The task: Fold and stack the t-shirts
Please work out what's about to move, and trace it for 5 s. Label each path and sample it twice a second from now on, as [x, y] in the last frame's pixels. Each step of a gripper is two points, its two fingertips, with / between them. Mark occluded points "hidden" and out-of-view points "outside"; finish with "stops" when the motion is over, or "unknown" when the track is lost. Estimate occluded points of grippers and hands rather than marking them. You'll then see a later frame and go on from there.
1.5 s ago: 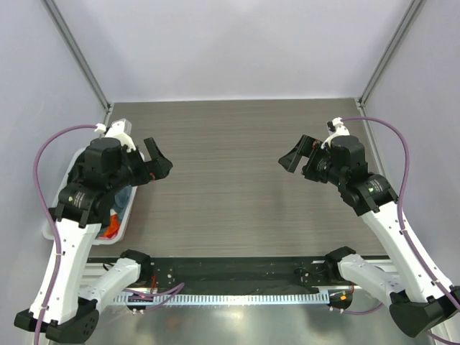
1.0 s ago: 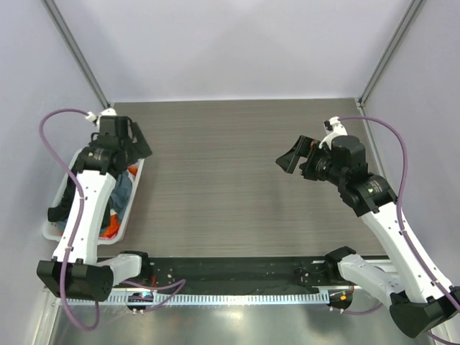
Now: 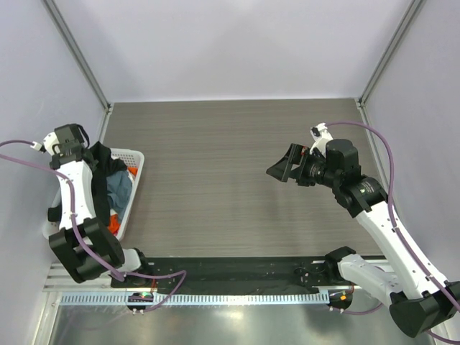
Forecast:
black t-shirt: [88, 184] [143, 165] [198, 147] [197, 191] [197, 192] [197, 192] [197, 192] [227, 197] [230, 198] [231, 197] [246, 164]
robot's left gripper: [84, 175]/[84, 175] [103, 103]/[103, 103] [169, 112]/[169, 112] [183, 173]/[189, 168] [169, 191]/[182, 184] [175, 197]/[185, 192] [165, 198]/[179, 193] [171, 206]/[184, 200] [183, 193]/[197, 186] [200, 179]/[200, 179] [192, 121]/[192, 121]
robot's right gripper: [268, 171]/[287, 173] [270, 160]/[290, 163] [275, 157]/[296, 162] [274, 171]/[294, 178] [256, 187]/[270, 190] [229, 208]/[240, 208] [230, 208]/[230, 208] [268, 187]/[268, 187] [277, 195]/[277, 195] [277, 191]/[277, 191] [309, 107]/[309, 107]

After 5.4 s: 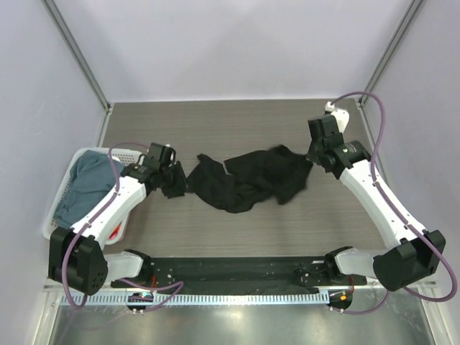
black t-shirt: [250, 178] [268, 187] [268, 187] [268, 187] [266, 163] [264, 115] [254, 175] [255, 170] stops
robot's left gripper: [185, 193]/[191, 190] [192, 166]/[203, 162] [208, 170]/[217, 166] [214, 169]/[217, 167] [212, 116]/[212, 116] [180, 134]/[180, 134] [176, 200]/[176, 200] [181, 189]/[181, 189] [180, 180]/[180, 180] stops
robot's right gripper: [317, 153]/[317, 153] [316, 172]/[316, 172] [309, 170]/[309, 170] [308, 171]/[308, 171] [313, 132]/[313, 132] [339, 119]/[339, 119] [326, 194]/[326, 194] [307, 154]/[311, 155] [304, 166]/[314, 168] [306, 192]/[315, 195] [312, 187]/[312, 187]

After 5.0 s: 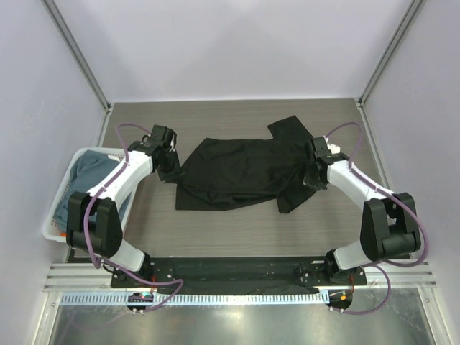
robot's left gripper: [181, 181]/[181, 181] [177, 178]/[177, 178] [177, 176]/[177, 176] [177, 176]/[177, 176] [177, 177]/[177, 177] [174, 171]/[174, 171] [171, 168]/[171, 168] [172, 170]/[172, 170] stops
robot's right gripper: [312, 187]/[312, 187] [303, 176]/[307, 177] [307, 180]/[318, 183] [310, 179]/[318, 181] [315, 183]/[315, 183] [311, 164]/[311, 164] [294, 150]/[300, 152] [309, 165]/[315, 167] [306, 177]/[313, 179] [309, 180]/[310, 180] [318, 159]/[318, 159]

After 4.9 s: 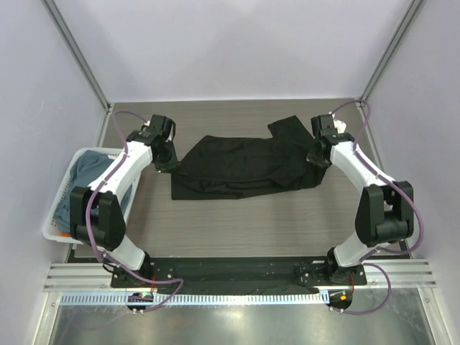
black t-shirt: [254, 162] [257, 157] [271, 164] [264, 131] [255, 98] [255, 110] [251, 147] [250, 166] [258, 150] [273, 169] [252, 193]
robot's left gripper: [174, 171]/[174, 171] [170, 151]/[170, 151] [137, 152]/[137, 152] [167, 124]/[167, 124] [164, 58]/[164, 58] [168, 147]/[168, 147] [176, 201]/[176, 201] [174, 203]/[174, 203] [151, 132]/[151, 132] [128, 142]/[128, 142] [156, 125]/[156, 125]
robot's right gripper: [316, 163]/[316, 163] [342, 136]/[342, 136] [394, 143]/[394, 143] [344, 101]/[344, 101] [350, 32]/[350, 32] [343, 136]/[343, 136] [331, 198]/[331, 198] [330, 197]/[330, 197] [356, 131]/[356, 131] [430, 151]/[430, 151] [358, 105]/[358, 105]

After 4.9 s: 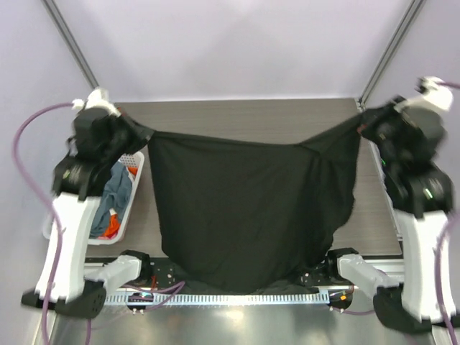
black t-shirt: [252, 203] [257, 124] [264, 86] [249, 150] [247, 169] [247, 168] [246, 165] [245, 162] stops
robot's left gripper: [151, 129]/[151, 129] [166, 74]/[166, 74] [160, 100]/[160, 100] [167, 178]/[167, 178] [170, 195]/[170, 195] [170, 189]/[170, 189] [169, 179]/[169, 179] [168, 177]/[168, 177] [165, 174]/[165, 174] [158, 172]/[165, 169] [180, 178]/[190, 176]
robot's right gripper: [368, 110]/[368, 110] [347, 47]/[347, 47] [372, 78]/[372, 78] [338, 188]/[338, 188] [331, 194]/[331, 194] [324, 184]/[324, 184] [320, 171]/[320, 171] [320, 157]/[320, 157] [313, 148]/[313, 148] [306, 147]/[312, 148] [308, 173]/[317, 176]

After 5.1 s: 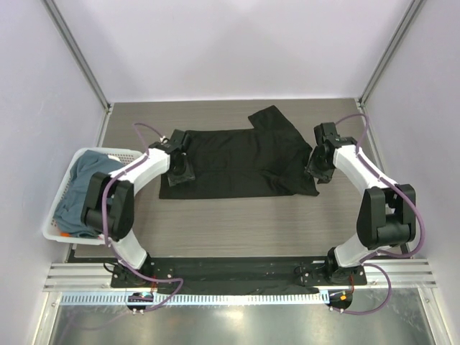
black t-shirt: [243, 160] [244, 160] [245, 162] [251, 169] stops
robot's left gripper: [181, 186]/[191, 183] [177, 192]/[189, 188] [176, 199]/[188, 195] [177, 194]/[191, 189] [186, 183]/[202, 181] [190, 188]/[205, 186] [188, 189]/[204, 187] [188, 190]/[204, 188] [201, 182]/[215, 179] [234, 162]/[245, 160] [260, 163]/[271, 163]
robot's right gripper: [309, 178]/[318, 182] [310, 188]/[320, 193] [326, 190]/[326, 190] [332, 192]/[337, 194] [304, 172]/[315, 180] [289, 175]/[298, 184] [287, 175]/[293, 182] [274, 159]/[280, 164] [279, 147]/[287, 150] [298, 147]/[305, 149] [297, 152]/[303, 153]

